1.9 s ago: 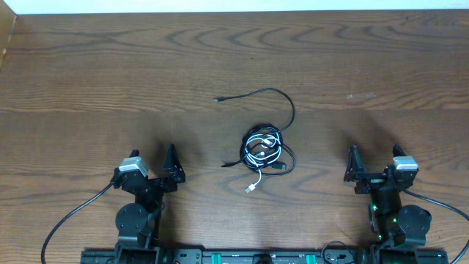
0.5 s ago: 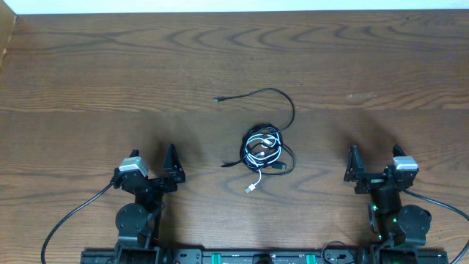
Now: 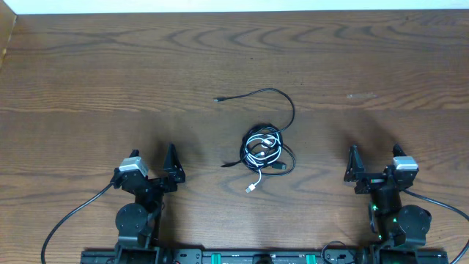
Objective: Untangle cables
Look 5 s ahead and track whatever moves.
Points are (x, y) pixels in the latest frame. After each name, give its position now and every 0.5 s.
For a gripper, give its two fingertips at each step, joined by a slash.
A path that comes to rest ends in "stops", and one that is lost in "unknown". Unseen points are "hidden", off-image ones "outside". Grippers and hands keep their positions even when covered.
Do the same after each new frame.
robot's left gripper: (139, 150)/(173, 146) (139, 150)/(173, 146) (139, 150)/(173, 146) (141, 151)/(174, 147) (139, 147)/(175, 144) (169, 134)/(201, 134) (178, 130)/(208, 130) (174, 121)/(205, 123) (173, 118)/(205, 120) (172, 111)/(205, 114) (172, 112)/(205, 114)

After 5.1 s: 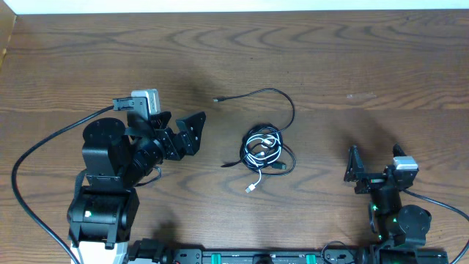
black cable: (264, 142) (264, 142) (264, 142) (264, 142) (264, 142) (264, 142) (262, 142) (258, 141) (258, 138) (257, 135) (259, 133)
white cable: (262, 152) (262, 152) (262, 152) (262, 152) (262, 152) (262, 152) (261, 152) (257, 152) (258, 143) (259, 138) (261, 135)
robot's left gripper: (172, 112)/(205, 114) (175, 115)/(206, 115) (181, 121)/(212, 118) (198, 129)/(229, 128) (215, 128)/(246, 130) (228, 137)/(252, 141) (236, 141)/(250, 143) (239, 143)/(241, 143) (239, 130)/(241, 130) stops
robot's right gripper: (353, 148)/(391, 146) (353, 148)/(391, 146) (353, 148)/(391, 146) (353, 148)/(391, 146) (353, 148)/(391, 146) (353, 148)/(391, 146) (353, 148)/(391, 146) (353, 148)/(391, 146) (353, 147)/(391, 146) (329, 161)/(341, 156) (343, 156)/(366, 164)

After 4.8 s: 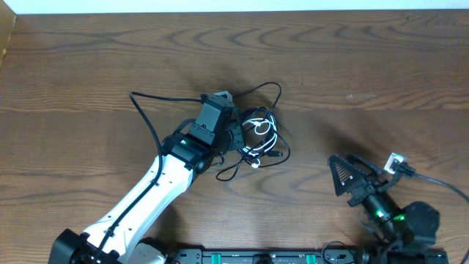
black cable: (257, 135) (262, 131) (286, 137) (303, 144) (305, 149) (311, 147) (312, 151) (308, 163) (300, 168) (295, 171) (294, 169)
white cable: (259, 138) (265, 133) (287, 135) (303, 140) (305, 145) (312, 140) (312, 145) (306, 159) (299, 168) (295, 170) (294, 168)
robot's left gripper: (239, 130)/(240, 130) (245, 127)/(247, 126) (274, 119)/(275, 120) (284, 126)/(285, 126) (293, 133)/(294, 133) (294, 134)/(295, 135) (275, 119)/(293, 129) (273, 122)/(289, 134) (279, 132)/(292, 149) (293, 147)/(294, 149) (293, 146)/(294, 148)
robot's right gripper: (331, 159)/(346, 157) (333, 152)/(357, 147) (326, 149)/(346, 151) (319, 143)/(336, 146) (324, 134)/(324, 134) (328, 131)/(328, 131) (332, 131)/(332, 131) (323, 148)/(323, 148) (313, 153)/(313, 153) (308, 156)/(308, 156) (308, 155)/(308, 155)

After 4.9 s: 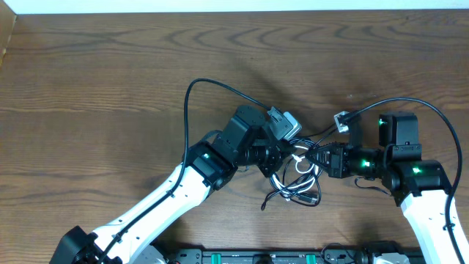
black cable: (295, 171) (292, 157) (282, 141) (272, 130) (275, 133) (278, 137) (279, 138) (280, 138) (280, 136) (280, 137) (280, 141)
white cable: (295, 170) (292, 157) (281, 139) (271, 126) (276, 129) (280, 133) (280, 134) (279, 134) (279, 133) (280, 135) (281, 138)
robot's left gripper: (293, 146)/(294, 148) (294, 146)/(296, 148) (262, 118)/(264, 118) (253, 112)/(255, 112) (261, 117)/(263, 117) (265, 120)/(267, 121) (261, 117)/(263, 118) (259, 116)/(261, 116) (259, 116)/(261, 116) (262, 118)/(264, 118) (266, 121)/(268, 121)
robot's right gripper: (308, 155)/(308, 155) (311, 154)/(311, 154) (322, 134)/(333, 137) (308, 137)/(314, 142) (288, 131)/(293, 139) (286, 134)/(286, 134) (314, 145)/(314, 145) (346, 147)/(346, 147) (330, 147)/(338, 147) (297, 137)/(307, 133) (276, 146)/(281, 143)

